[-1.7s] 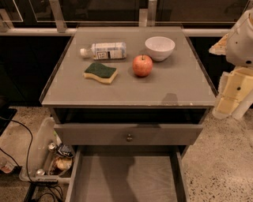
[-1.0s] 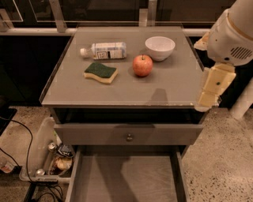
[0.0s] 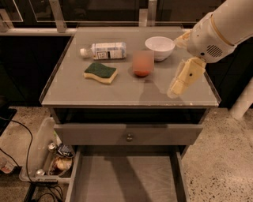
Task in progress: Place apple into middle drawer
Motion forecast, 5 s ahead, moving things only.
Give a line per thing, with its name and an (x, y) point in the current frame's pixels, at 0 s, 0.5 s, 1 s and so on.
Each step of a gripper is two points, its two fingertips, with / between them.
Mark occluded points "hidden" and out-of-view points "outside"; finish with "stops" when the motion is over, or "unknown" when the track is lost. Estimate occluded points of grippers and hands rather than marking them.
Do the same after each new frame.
robot gripper with yellow fingers: (171, 95)/(174, 43) (168, 93)/(172, 43) (165, 91)/(171, 44) (160, 88)/(169, 46) (153, 84)/(163, 49) (144, 83)/(156, 49) (138, 83)/(152, 51) (134, 84)/(148, 54) (135, 78)/(141, 61) (135, 78)/(141, 61) (137, 79)/(143, 62)

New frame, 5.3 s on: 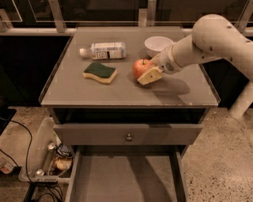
red apple: (143, 70) (153, 75) (164, 90) (175, 111) (180, 118) (167, 133) (154, 155) (150, 158) (149, 159) (148, 159) (147, 160)
robot gripper with yellow fingers: (139, 81)/(145, 63) (149, 88)/(156, 66) (159, 105)/(167, 80) (169, 127)/(177, 99) (173, 134)/(181, 105) (161, 149)/(169, 122) (148, 170)/(155, 144) (144, 172)/(151, 148) (143, 173)/(150, 150) (142, 172)/(150, 150) (140, 171)/(149, 152)

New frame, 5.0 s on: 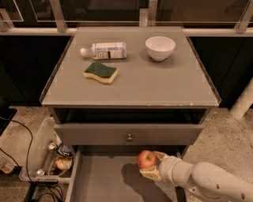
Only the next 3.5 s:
red apple: (147, 160) (143, 165) (141, 167) (139, 169) (137, 175) stops
robot gripper with yellow fingers: (140, 171)/(149, 152) (136, 176)/(145, 157) (135, 177)/(144, 159) (133, 179)/(142, 162) (131, 185)/(140, 168) stops

